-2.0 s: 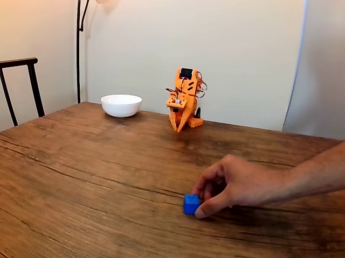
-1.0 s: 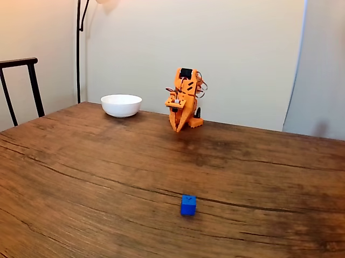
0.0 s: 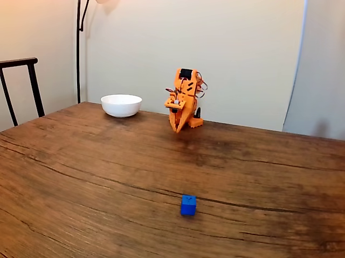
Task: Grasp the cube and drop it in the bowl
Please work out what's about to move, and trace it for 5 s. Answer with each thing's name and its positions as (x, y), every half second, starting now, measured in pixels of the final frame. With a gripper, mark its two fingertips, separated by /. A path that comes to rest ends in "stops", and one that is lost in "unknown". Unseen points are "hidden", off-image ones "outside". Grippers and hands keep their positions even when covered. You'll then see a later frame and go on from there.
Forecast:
gripper: (175, 129)/(175, 129) (177, 118)/(177, 118) (177, 105)/(177, 105) (171, 110)/(171, 110) (169, 130)/(169, 130) (173, 144)/(173, 144) (177, 161)/(177, 161) (192, 173)/(169, 173) (208, 184)/(161, 183) (212, 191)/(166, 190) (210, 200)/(165, 199)

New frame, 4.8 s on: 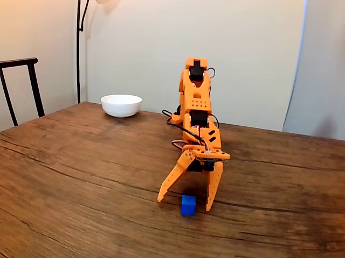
blue cube: (188, 205) (188, 205) (188, 205) (188, 205) (191, 206) (192, 204) (186, 187) (171, 149) (151, 108) (138, 81) (133, 74)
gripper: (210, 200)/(165, 198) (210, 202)/(167, 200) (206, 203)/(182, 202) (203, 203)/(185, 202) (203, 202)/(192, 202) (203, 202)/(192, 202) (189, 182)/(179, 182) (181, 151)/(172, 151) (150, 100)/(143, 100) (133, 74)/(129, 75) (126, 72)/(126, 72)

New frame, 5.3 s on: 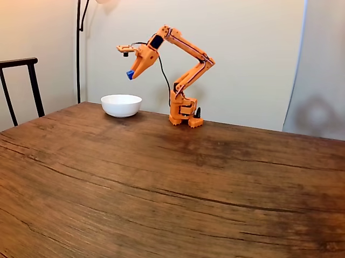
blue cube: (130, 75) (125, 81) (125, 91) hidden hidden hidden hidden hidden hidden hidden hidden
gripper: (122, 70)/(124, 71) (117, 75)/(120, 77) (116, 80)/(121, 83) (115, 81)/(122, 84) (115, 80)/(117, 81) (130, 86)/(130, 86) (163, 101)/(163, 101) (174, 119)/(174, 119) (172, 127)/(172, 127) (172, 135)/(172, 135) (175, 129)/(175, 129)

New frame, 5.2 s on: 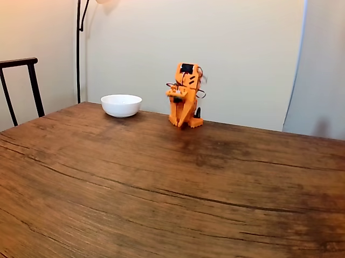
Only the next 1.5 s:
gripper: (178, 121)/(178, 121) (178, 128)/(178, 128) stops

